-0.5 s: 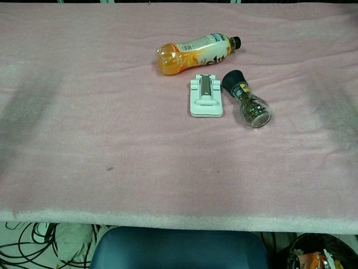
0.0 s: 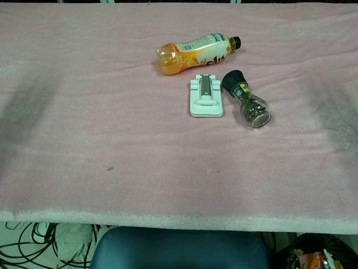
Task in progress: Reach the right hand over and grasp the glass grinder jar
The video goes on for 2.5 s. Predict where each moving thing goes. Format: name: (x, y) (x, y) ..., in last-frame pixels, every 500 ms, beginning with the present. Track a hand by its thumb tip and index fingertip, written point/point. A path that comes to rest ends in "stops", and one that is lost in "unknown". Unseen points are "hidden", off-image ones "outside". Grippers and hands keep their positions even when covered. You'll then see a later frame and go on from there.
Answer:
five-fingered robot hand: outside (353, 91)/(357, 22) (279, 92)/(283, 10) (234, 104)/(235, 30) (233, 115)/(234, 51) (237, 109)/(237, 68)

